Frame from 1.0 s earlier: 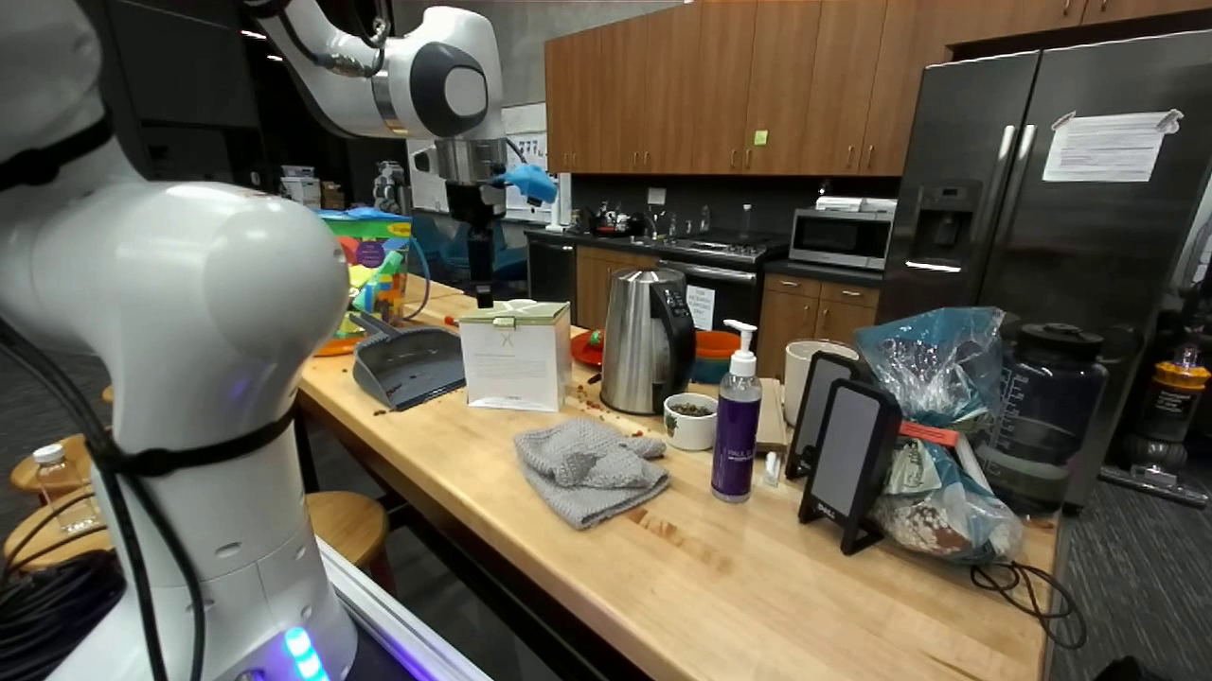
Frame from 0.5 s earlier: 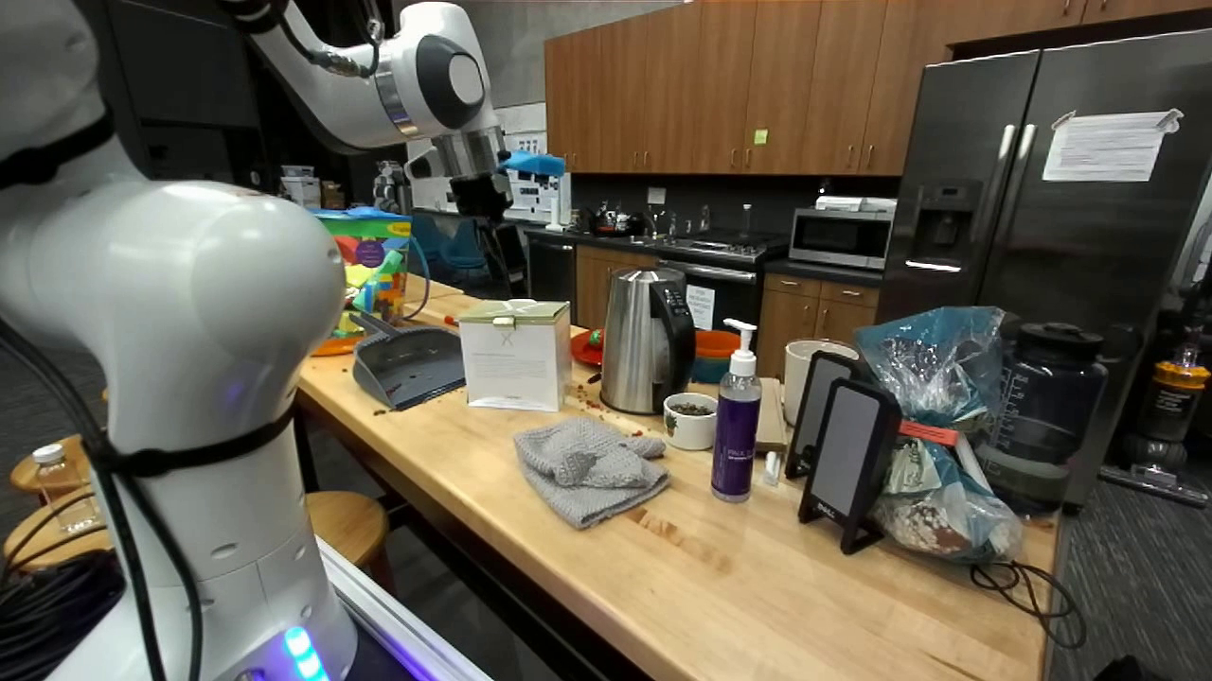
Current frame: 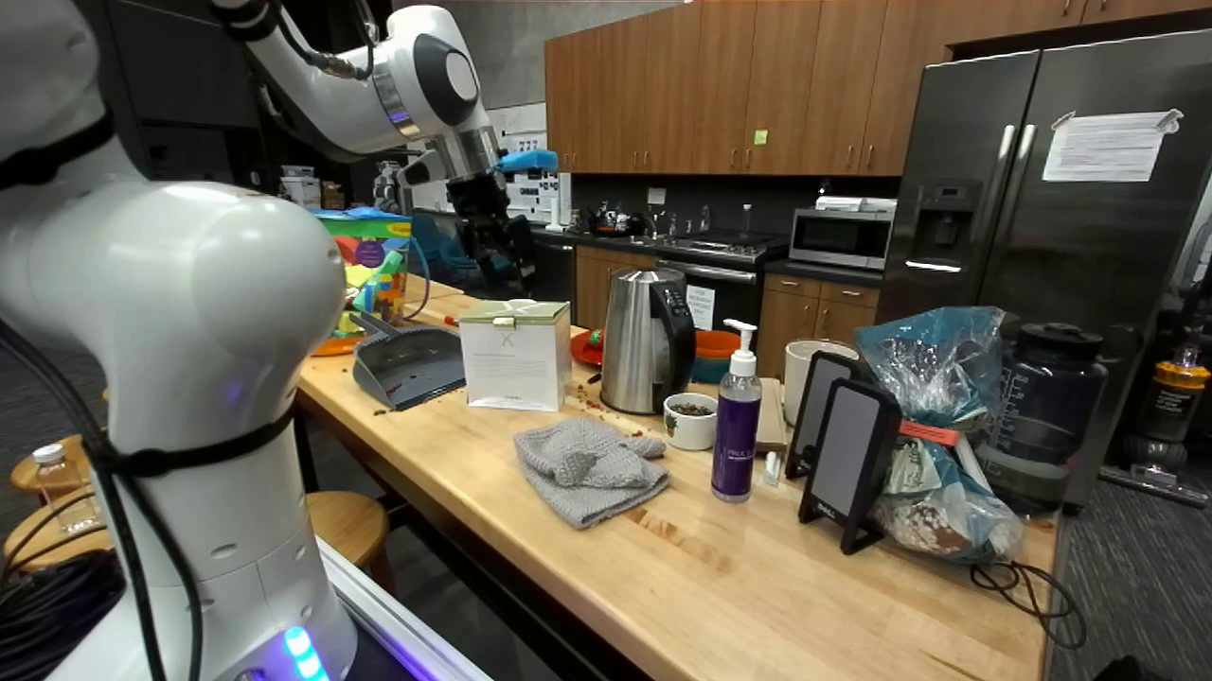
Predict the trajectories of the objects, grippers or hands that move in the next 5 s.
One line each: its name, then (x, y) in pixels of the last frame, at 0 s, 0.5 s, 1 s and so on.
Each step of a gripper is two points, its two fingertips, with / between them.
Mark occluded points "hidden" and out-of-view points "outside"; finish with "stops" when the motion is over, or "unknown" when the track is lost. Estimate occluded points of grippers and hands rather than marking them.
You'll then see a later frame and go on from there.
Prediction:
gripper: (496, 288)/(530, 292) (494, 288)/(530, 291) (476, 284)/(521, 280) (461, 310)/(510, 302) (491, 296)/(540, 289) (491, 299)/(540, 295) (497, 305)/(546, 304) (500, 315)/(549, 318) (501, 311)/(550, 314) (503, 273)/(552, 269) (517, 247)/(563, 236)

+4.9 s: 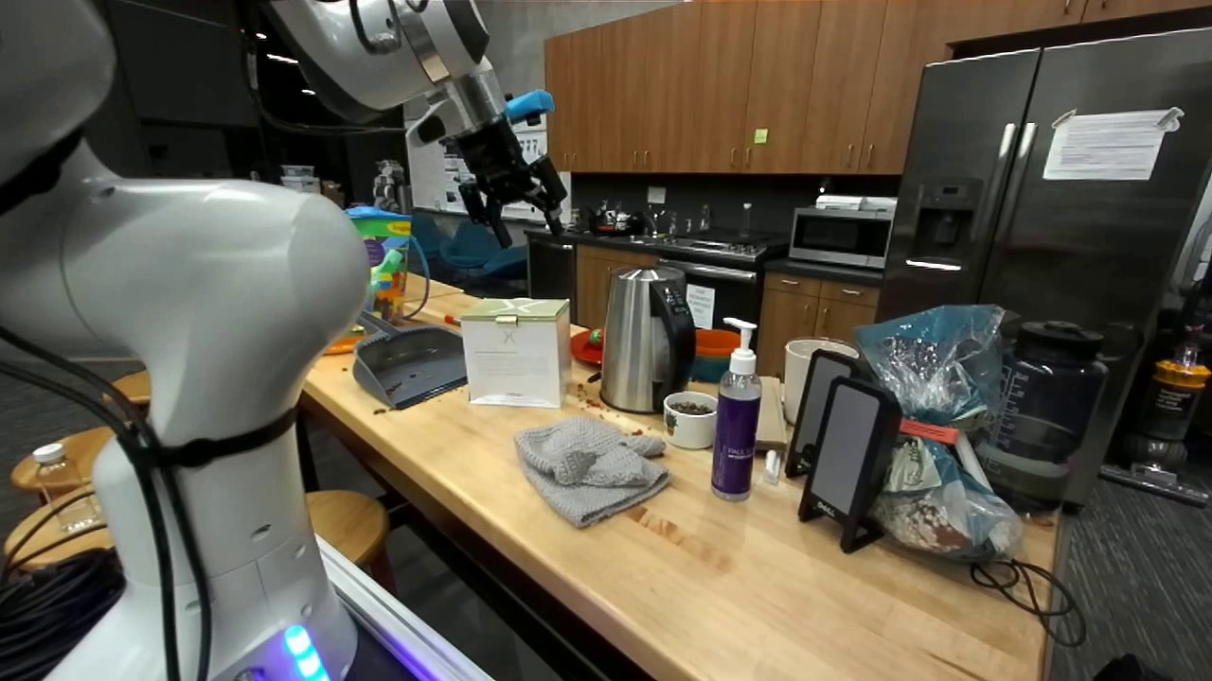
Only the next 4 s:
gripper: (512, 248)/(559, 238) (542, 249)/(581, 232) (536, 269)/(567, 245) (536, 271)/(568, 248) (555, 283)/(600, 260) (588, 326)/(648, 301) (605, 331)/(669, 312) stops

